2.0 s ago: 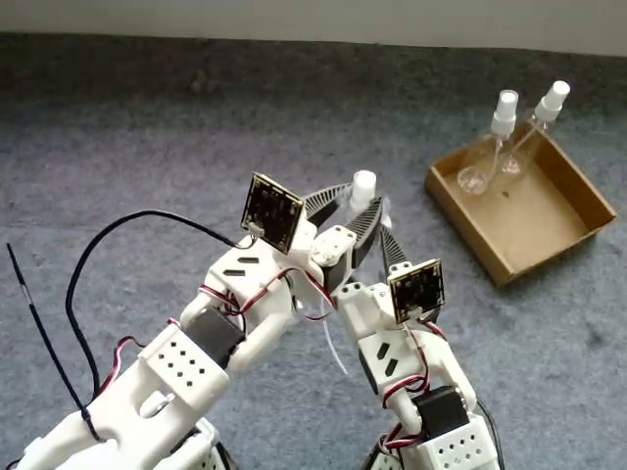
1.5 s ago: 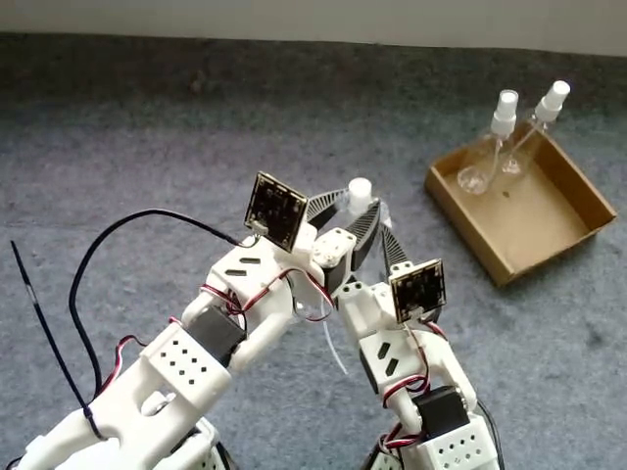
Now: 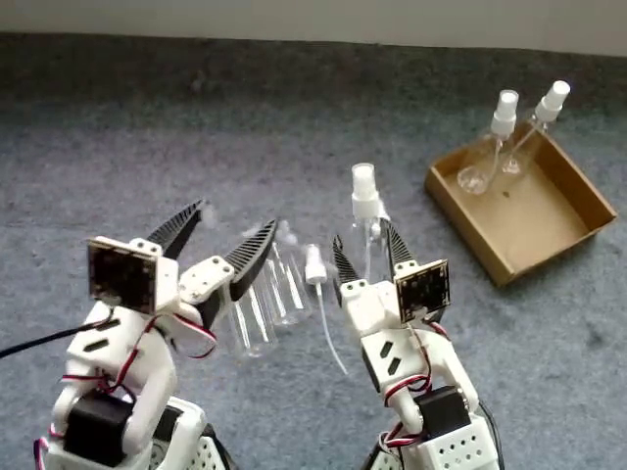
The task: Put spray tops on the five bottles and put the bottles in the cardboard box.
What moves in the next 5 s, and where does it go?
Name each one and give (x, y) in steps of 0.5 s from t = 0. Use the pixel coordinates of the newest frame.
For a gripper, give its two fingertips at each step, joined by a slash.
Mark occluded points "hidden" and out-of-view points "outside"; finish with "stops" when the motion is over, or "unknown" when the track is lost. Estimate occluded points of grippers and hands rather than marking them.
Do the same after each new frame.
clear bottle with white spray top: (367, 229) (367, 229) (367, 229) (397, 226) (444, 219) (527, 206) (580, 199) (591, 192) (594, 185) (575, 155) (488, 149)
left gripper: (205, 200)/(276, 218) (97, 242)/(167, 225) (137, 266)/(159, 254) (122, 270)/(195, 252) (106, 276)/(211, 247) (88, 284)/(187, 237) (87, 285)/(153, 244) (88, 284)/(137, 250) (94, 287)/(139, 256) (106, 270)/(118, 262) (182, 259)/(199, 255)
right gripper: (336, 235)/(384, 218) (336, 237)/(384, 220) (336, 239)/(385, 223) (364, 232)/(416, 222) (411, 220)/(468, 216) (497, 197)/(559, 200) (551, 185)/(608, 201) (568, 170)/(622, 188) (571, 163)/(624, 180) (534, 157)/(591, 166) (449, 150)/(505, 157)

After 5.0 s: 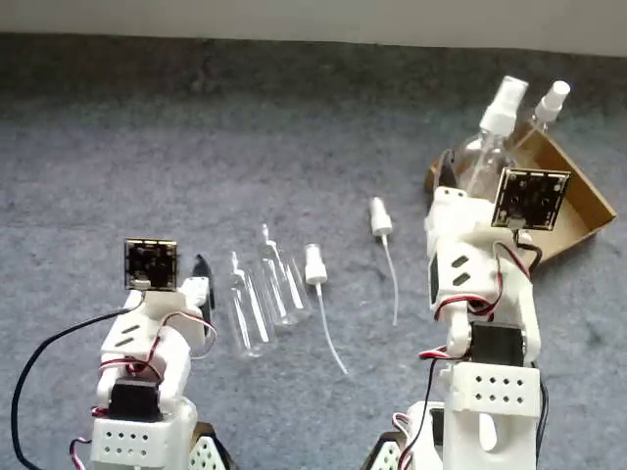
clear bottle with white spray top: (488, 149) (406, 165) (348, 178) (322, 189) (321, 202) (319, 215) (370, 212) (499, 195) (580, 191) (586, 190) (581, 184)
left gripper: (182, 259)/(199, 255) (272, 268)/(289, 276) (322, 303)/(336, 318) (328, 311)/(345, 336) (305, 273)/(325, 300) (290, 250)/(307, 273) (282, 243)/(296, 257) (270, 242)/(287, 248) (257, 237)/(273, 242) stops
right gripper: (449, 150)/(505, 157) (371, 172)/(424, 170) (316, 187)/(370, 178) (291, 199)/(343, 185) (291, 204)/(344, 192) (291, 207)/(346, 197) (341, 196)/(396, 194) (476, 172)/(527, 184) (565, 160)/(614, 181) (566, 158)/(611, 179) (559, 154)/(602, 176)

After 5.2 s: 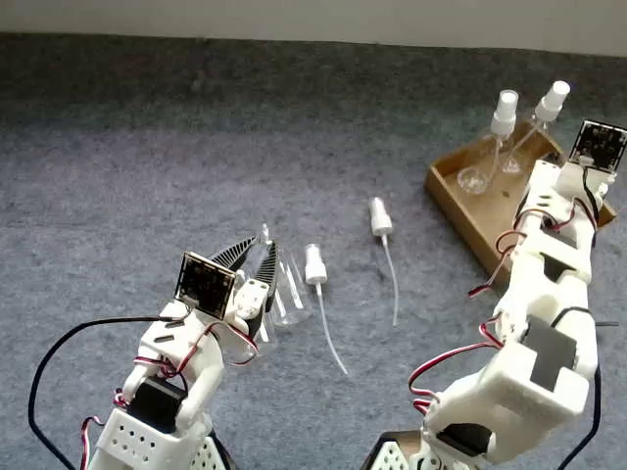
clear bottle with white spray top: (577, 180) (571, 171) (566, 164) stops
left gripper: (257, 237)/(273, 242) (257, 237)/(273, 242) (257, 237)/(273, 242) (257, 237)/(273, 242) (257, 237)/(273, 242) (257, 237)/(273, 242) (257, 237)/(273, 242) (253, 238)/(271, 242) (210, 231)/(226, 232) (168, 225)/(182, 224) (143, 223)/(159, 221)
right gripper: (554, 153)/(597, 174) (548, 155)/(590, 174) (544, 157)/(585, 174) (543, 158)/(587, 175) (539, 163)/(593, 181) (535, 169)/(598, 187) (535, 173)/(603, 193) (540, 177)/(608, 200) (512, 185)/(585, 205) (433, 212)/(508, 219) (315, 257)/(379, 238)

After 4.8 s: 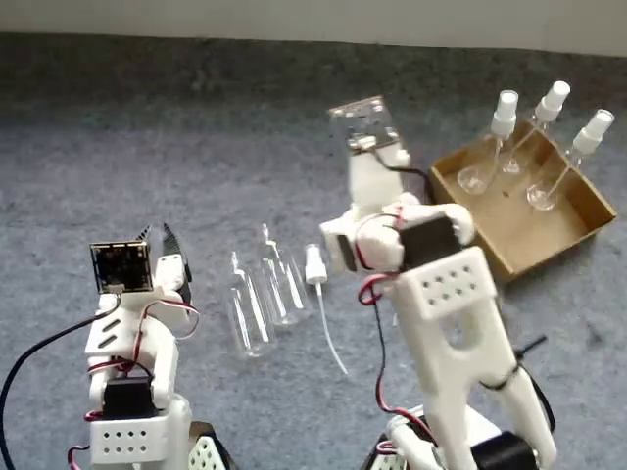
clear plastic bottle: (283, 283) (283, 283) (282, 284) (283, 286) (299, 269) (342, 219) (402, 247) (437, 305) hidden hidden hidden
white spray top with tube: (319, 290) (319, 290) (319, 290) (319, 290) hidden (336, 289) stops
left gripper: (150, 225)/(165, 223) (136, 222)/(165, 218) (132, 223)/(177, 215) (132, 221)/(177, 214) (132, 221)/(178, 214) (134, 221)/(179, 214) (137, 220)/(183, 215) (144, 221)/(189, 215) stops
right gripper: (348, 245)/(421, 235) (283, 261)/(339, 241) (258, 266)/(309, 249) (258, 278)/(304, 261) (276, 258)/(315, 244) (312, 205)/(359, 196) (366, 229)/(422, 218) (405, 305)/(453, 289) (416, 327)/(458, 310) (416, 325)/(458, 308) (419, 305)/(463, 291)

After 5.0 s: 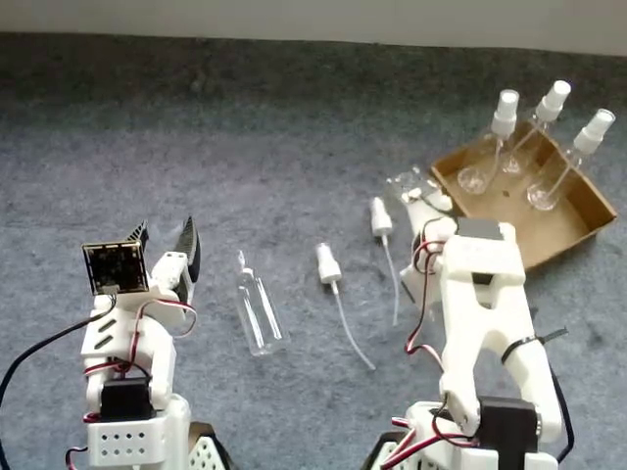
clear plastic bottle: hidden hidden (464, 294) hidden (434, 271) (428, 275) (427, 274) (433, 269) stops
left gripper: (146, 219)/(191, 215) (146, 220)/(191, 216) (147, 220)/(191, 216) (192, 225)/(235, 227) (213, 252)/(259, 261) (227, 269)/(275, 278) (262, 272)/(306, 285) (295, 264)/(340, 282) (303, 256)/(356, 268) (302, 254)/(348, 259) (303, 257)/(335, 263)
right gripper: (419, 305)/(463, 291) (417, 312)/(463, 299) (428, 301)/(475, 291) (440, 265)/(494, 258) (419, 250)/(472, 246) (402, 253)/(452, 249) (400, 252)/(451, 248) (406, 248)/(457, 245) stops

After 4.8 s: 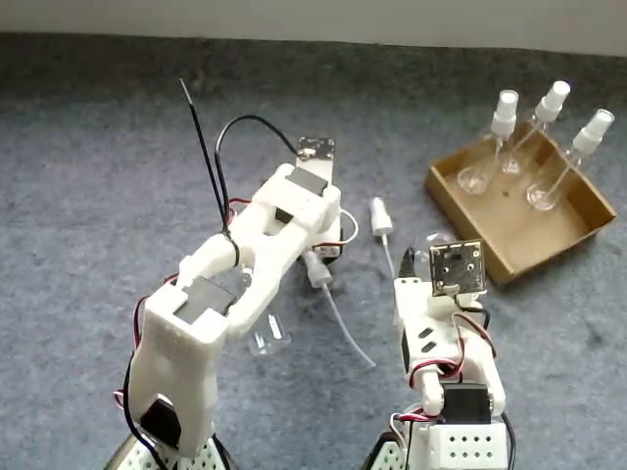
clear plastic bottle: (436, 268) (436, 268) (436, 268) (436, 268) (436, 268) (436, 268) (414, 269) (372, 275) (353, 285) (355, 292) (360, 298)
white spray top with tube: (328, 292) (332, 293) (331, 293) (327, 294) (324, 296) (330, 279) (305, 242) (261, 201) (215, 202) (229, 198) (239, 183)
left gripper: (302, 257)/(331, 260) (304, 258)/(341, 267) (310, 261)/(344, 273) (310, 263)/(336, 274) (312, 266)/(335, 275) (321, 250)/(345, 259) (302, 210)/(329, 221) (255, 155)/(294, 160) (200, 148)/(238, 160) (212, 153)/(249, 162) (212, 148)/(250, 153)
right gripper: (409, 247)/(459, 245) (409, 247)/(459, 245) (409, 247)/(459, 245) (409, 247)/(459, 245) (409, 247)/(459, 245) (410, 246)/(459, 245) (386, 251)/(436, 242) (342, 262)/(390, 243) (322, 271)/(365, 243) (327, 281)/(369, 253) (333, 288)/(375, 259)

